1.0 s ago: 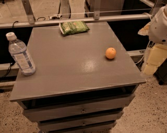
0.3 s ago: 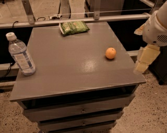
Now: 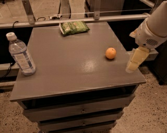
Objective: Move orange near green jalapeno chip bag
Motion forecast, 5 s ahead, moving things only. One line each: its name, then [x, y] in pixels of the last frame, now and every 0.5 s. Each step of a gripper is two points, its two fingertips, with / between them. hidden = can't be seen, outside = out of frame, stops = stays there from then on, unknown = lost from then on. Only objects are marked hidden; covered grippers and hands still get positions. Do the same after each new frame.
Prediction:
orange: [111, 53] [111, 53] [111, 53] [111, 53] [111, 52] [111, 49] [112, 45] [111, 41] [104, 36] [94, 29] [87, 25]
robot gripper: [129, 71]/[130, 35] [120, 67]/[126, 36] [114, 64]/[121, 40] [110, 62]/[116, 44] [108, 57]/[112, 46] [108, 52]/[109, 45] [110, 48]/[111, 42] [108, 44]/[109, 38] [101, 39]/[102, 33] [91, 32]/[93, 26] [84, 28]/[86, 23]

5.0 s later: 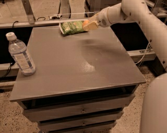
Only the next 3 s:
orange: [87, 25] [84, 26] [83, 28] [82, 30] [81, 32] stops
robot gripper: [84, 28]/[86, 23] [81, 29]/[83, 24] [81, 31]/[82, 26] [80, 33]/[82, 26] [78, 37]/[82, 25] [89, 34]/[98, 18] [101, 31]/[114, 11]

